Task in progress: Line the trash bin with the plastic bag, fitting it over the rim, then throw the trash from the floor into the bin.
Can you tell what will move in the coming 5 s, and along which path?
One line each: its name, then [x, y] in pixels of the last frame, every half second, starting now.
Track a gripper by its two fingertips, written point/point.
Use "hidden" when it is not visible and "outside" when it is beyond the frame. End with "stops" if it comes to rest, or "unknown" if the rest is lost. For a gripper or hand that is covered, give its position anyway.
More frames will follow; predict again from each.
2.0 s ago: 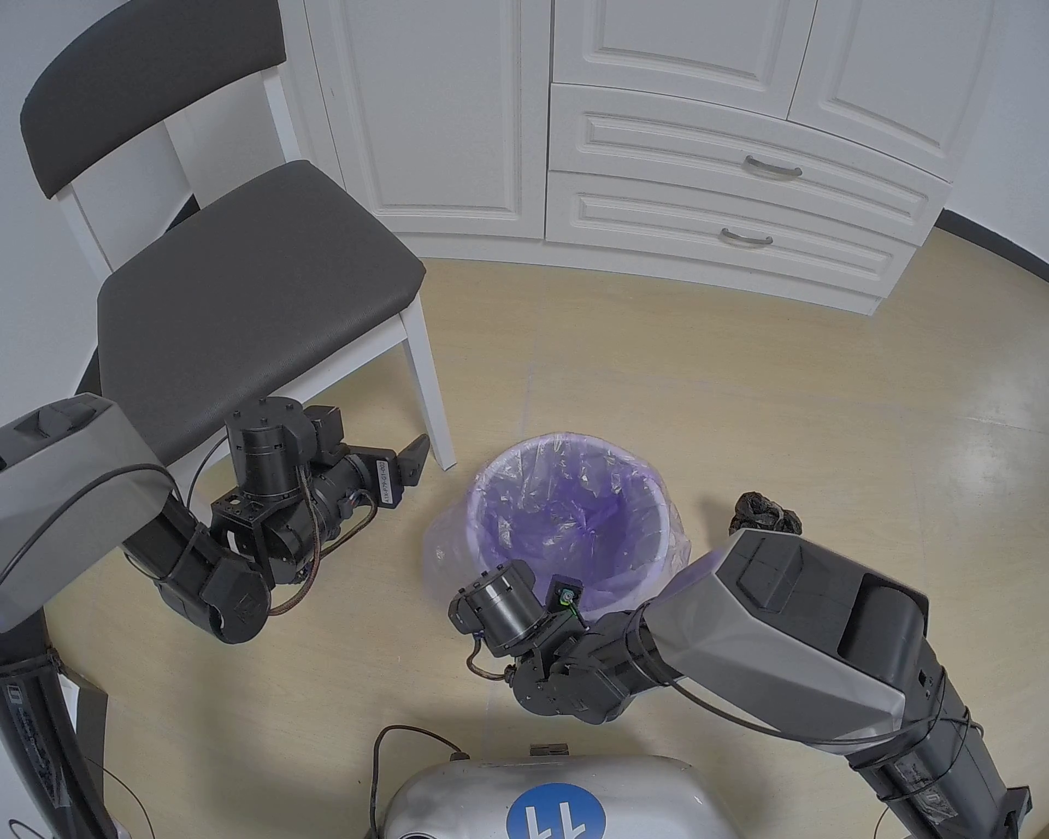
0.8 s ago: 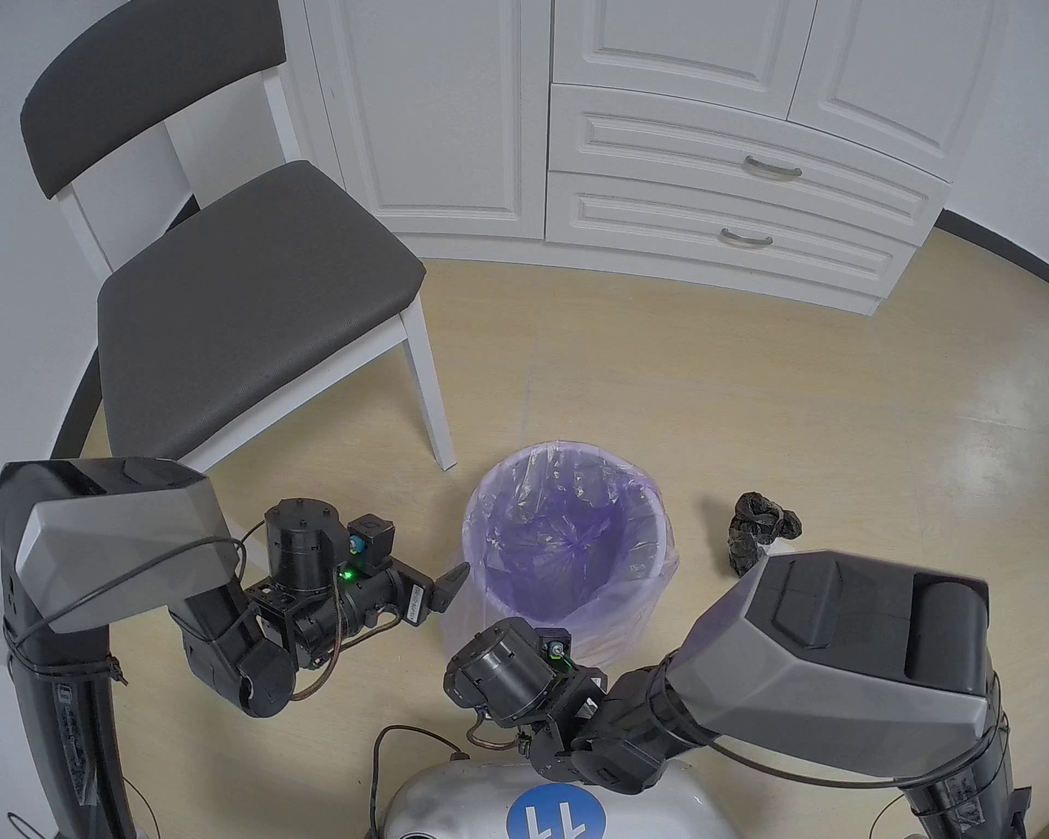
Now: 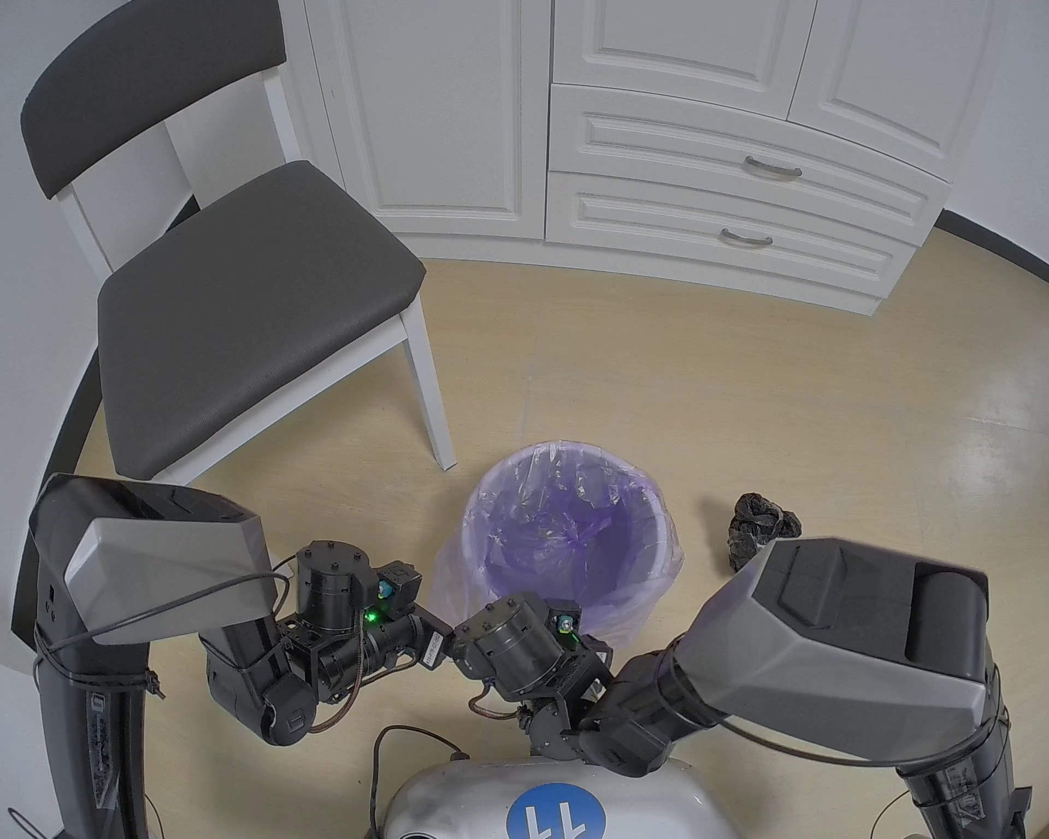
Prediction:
purple plastic bag: [561, 549] [566, 549] [561, 562] [561, 566] [562, 570] [564, 570] [559, 562] [554, 546] [552, 554] stops
robot's left gripper: [411, 571]/[480, 615] [400, 582]/[466, 626] [384, 565]/[451, 607] [377, 539]/[449, 585] [419, 551]/[493, 606] [461, 603]/[529, 655] [440, 616]/[504, 658] [415, 588]/[482, 617] [408, 601]/[475, 645] [385, 561]/[459, 615] [348, 507]/[425, 550]
robot's right gripper: [495, 629]/[582, 637] [509, 596]/[599, 607] [530, 677]/[619, 661] [553, 744]/[637, 707] [586, 707]/[672, 667] [599, 658]/[686, 628] [596, 667]/[674, 641] [603, 645]/[678, 628] [641, 636]/[721, 607] [688, 531]/[767, 520] [672, 536]/[746, 530]

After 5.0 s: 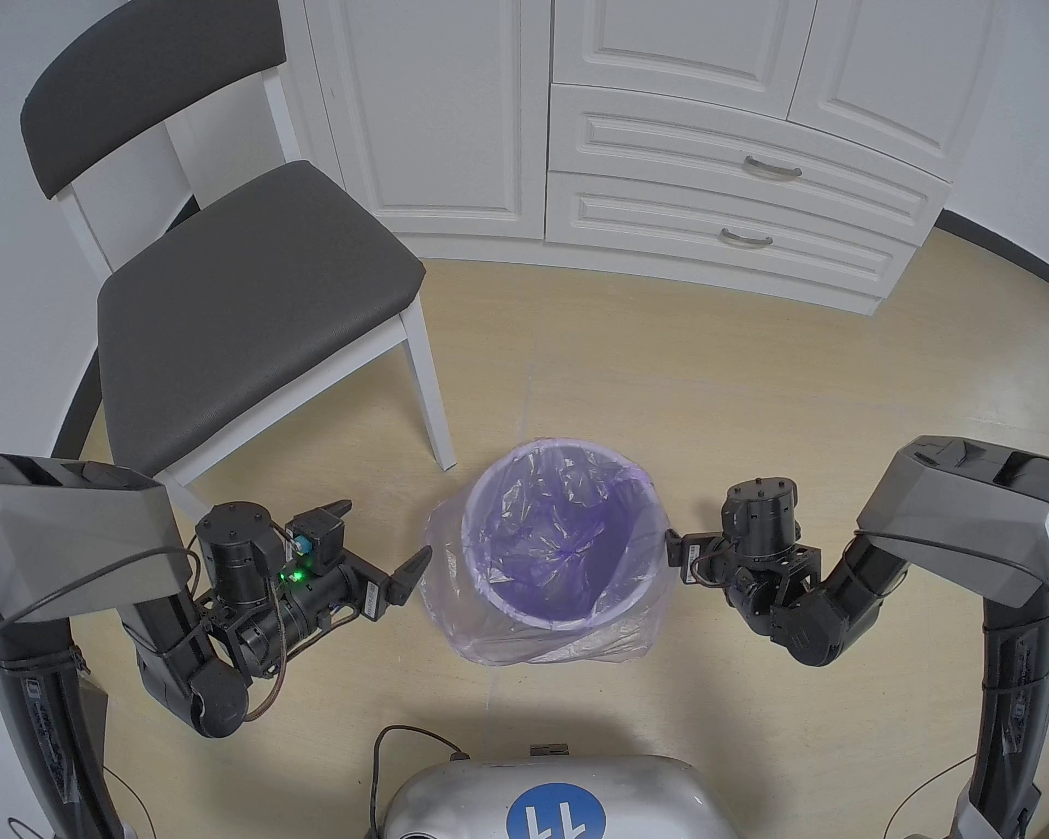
robot's left gripper: [348, 507]/[425, 550] [333, 508]/[403, 542] [343, 533]/[409, 560] [384, 521]/[448, 543] [391, 510]/[456, 525] [372, 502]/[436, 513] [352, 488]/[417, 497] stops
robot's right gripper: [672, 536]/[746, 530] [635, 580]/[703, 578] [638, 601]/[704, 598] [675, 571]/[744, 563] [636, 521]/[717, 508] [596, 515]/[679, 486] [597, 577]/[671, 537] [642, 599]/[717, 552] [655, 620]/[733, 581] [642, 619]/[722, 603] [647, 633]/[726, 632]

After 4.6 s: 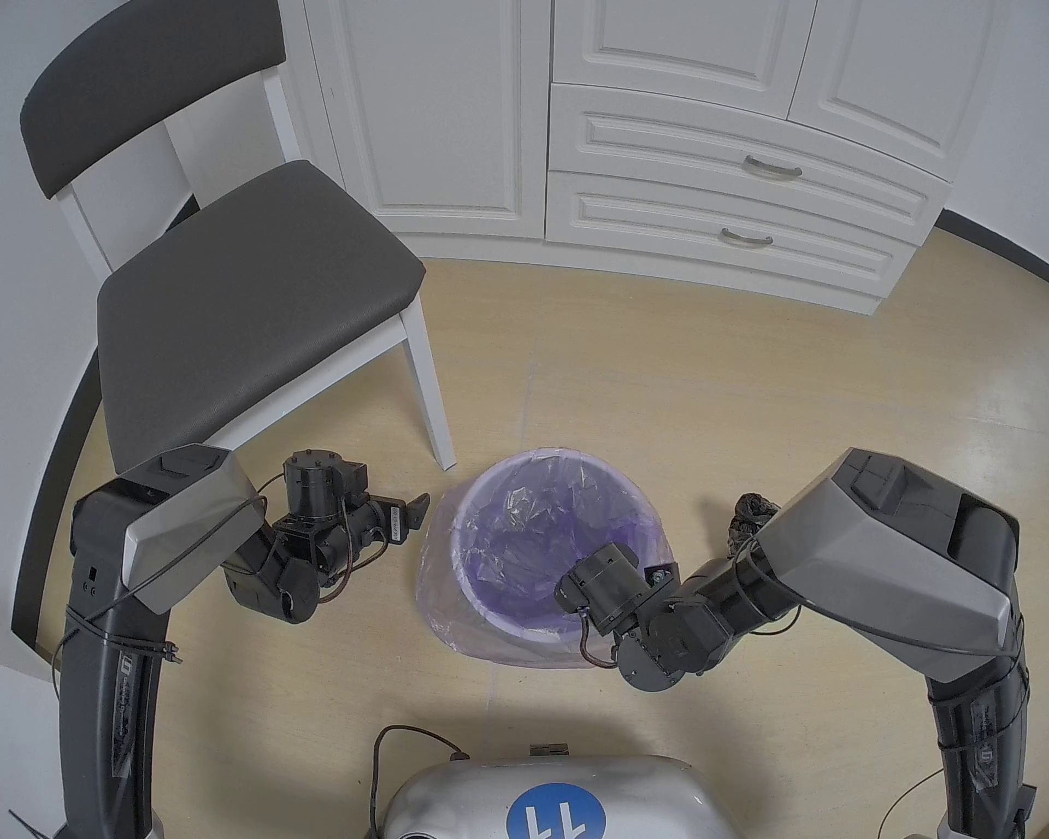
robot's left gripper: [358, 488]/[423, 498] [358, 486]/[424, 496] [356, 486]/[421, 495] [355, 483]/[421, 492] [357, 488]/[422, 498] [357, 489]/[422, 498] [356, 487]/[421, 497] [359, 495]/[424, 505] [361, 504]/[425, 515] [374, 522]/[438, 533] [388, 539]/[451, 553]
robot's right gripper: [644, 622]/[724, 608] [645, 631]/[723, 633] [651, 633]/[730, 633] [692, 583]/[777, 579] [653, 520]/[735, 530] [636, 528]/[716, 535] [654, 502]/[732, 513] [670, 496]/[744, 510] [666, 515]/[736, 530] [684, 506]/[755, 524] [691, 490]/[764, 508]

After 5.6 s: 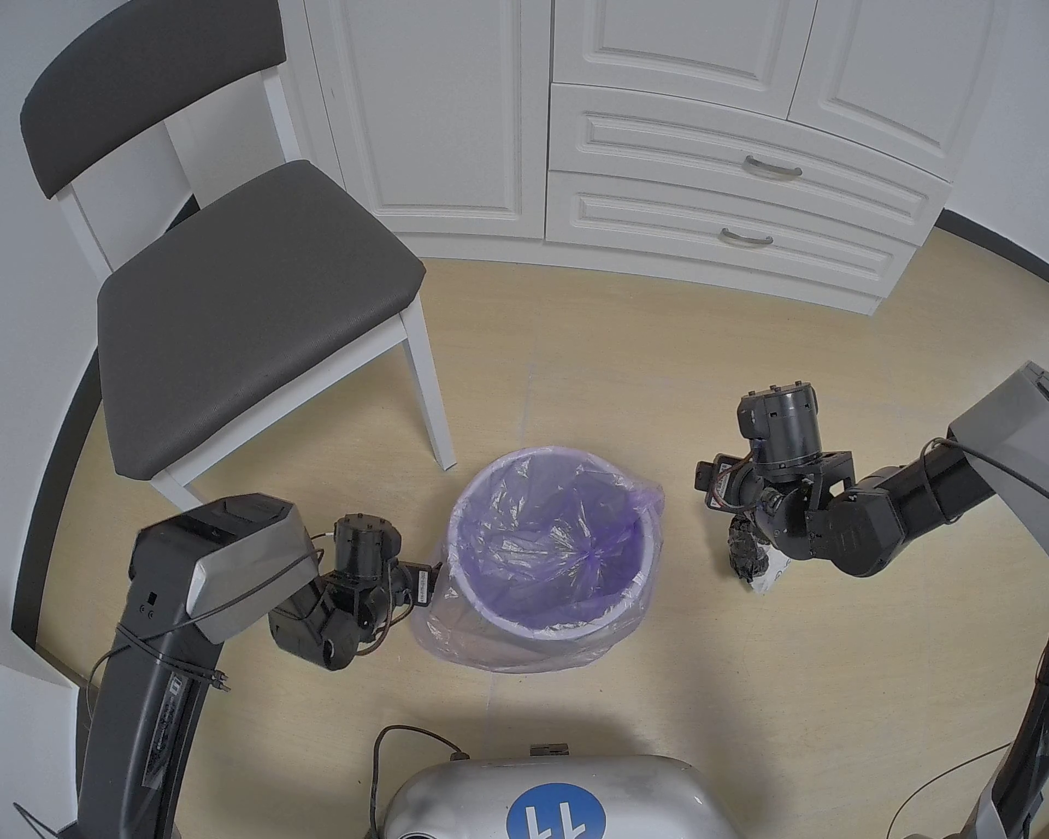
crumpled black and white trash: [762, 542] [762, 542] [762, 542] [762, 542] [762, 542] [762, 542] [759, 542] [758, 542] [766, 546] [779, 524] [748, 458]
robot's left gripper: [374, 556]/[439, 566] [333, 559]/[404, 566] [354, 599]/[423, 623] [378, 568]/[442, 589] [378, 546]/[443, 563] [353, 619]/[423, 637] [342, 615]/[414, 631] [308, 590]/[382, 603] [264, 559]/[341, 565] [227, 539]/[303, 539] [211, 520]/[288, 520]
robot's right gripper: [705, 469]/[782, 486] [732, 463]/[809, 476] [751, 463]/[823, 476] [759, 478]/[826, 490] [769, 486]/[834, 496] [761, 491]/[820, 507] [745, 503]/[797, 527] [745, 507]/[795, 532] [750, 511]/[798, 537] [779, 518]/[782, 520] [764, 415]/[768, 416]

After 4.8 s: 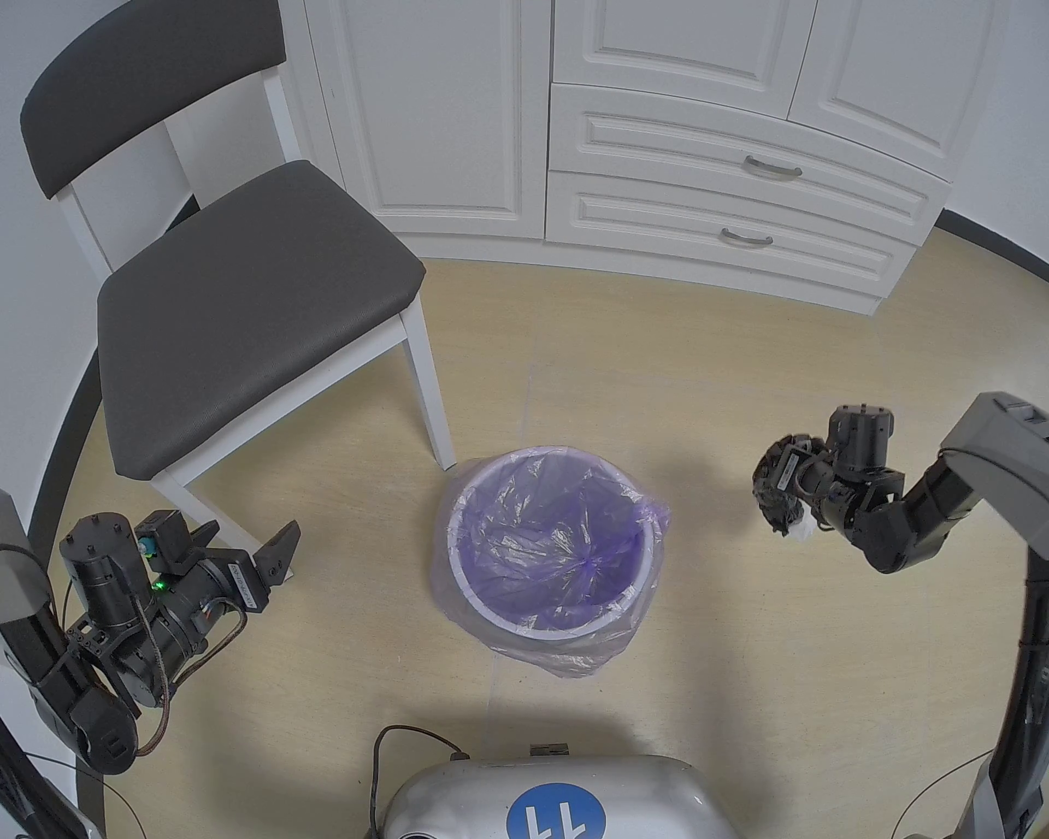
crumpled black and white trash: [788, 487] [688, 415] [559, 523] [562, 527] [565, 532] [565, 540] [564, 549] [566, 551] [570, 549] [567, 556] [564, 546]
robot's left gripper: [216, 527]/[292, 527] [203, 509]/[280, 508] [193, 492]/[273, 494] stops
robot's right gripper: [790, 463]/[794, 464] [680, 382]/[686, 384] [540, 509]/[546, 510] [527, 536]/[532, 537] [557, 514]/[561, 515] [545, 542]/[549, 543] [537, 540]/[542, 541] [559, 547]/[563, 548] [563, 520]/[568, 521] [559, 546]/[564, 547] [558, 534]/[563, 535]

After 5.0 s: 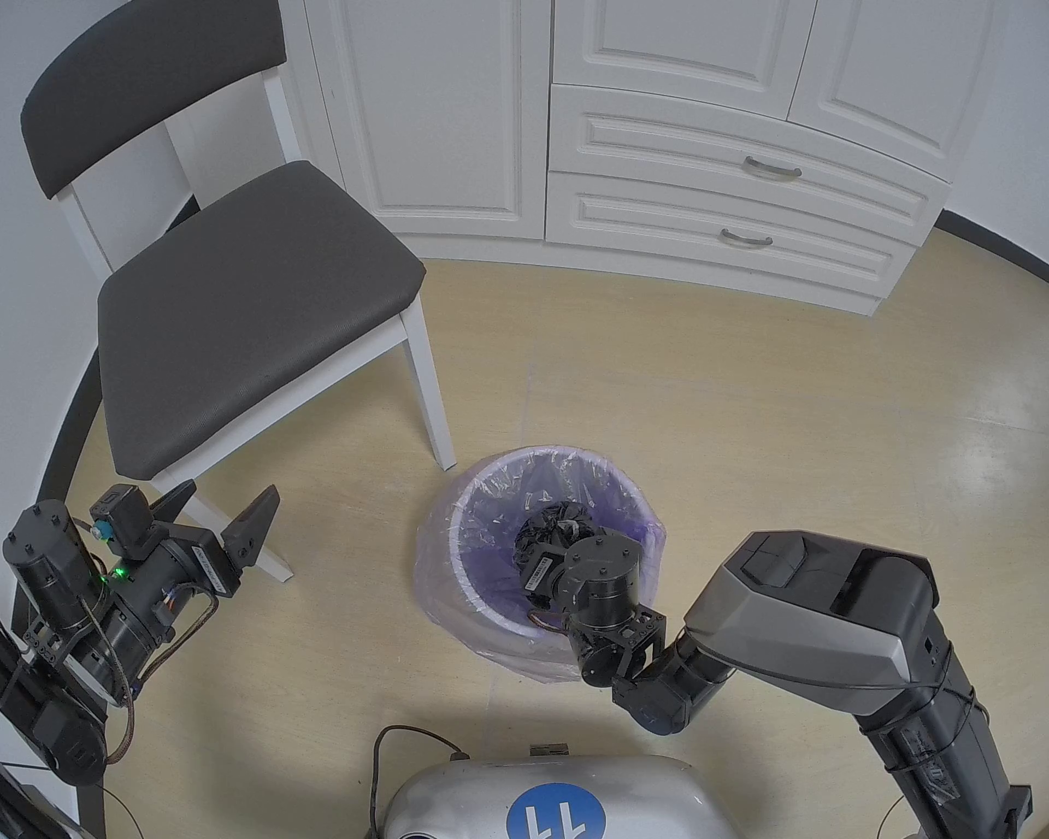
crumpled black and white trash: [564, 546] [561, 556] [554, 562] [547, 569] stops
robot's left gripper: [192, 487]/[271, 492] [197, 493]/[276, 500] [211, 508]/[291, 518] [236, 535]/[317, 548] [302, 572]/[379, 587] [359, 547]/[427, 561] [385, 530]/[449, 546] [387, 512]/[450, 524] [356, 549]/[422, 566] [296, 553]/[372, 578] [257, 520]/[345, 548]
robot's right gripper: [558, 534]/[563, 535] [548, 539]/[569, 545] [527, 513]/[600, 533] [542, 477]/[626, 487] [628, 445]/[715, 451] [682, 424]/[764, 433] [696, 417]/[776, 428] [694, 422]/[774, 432] [697, 425]/[777, 434] [728, 477]/[810, 476] [797, 516]/[879, 515]

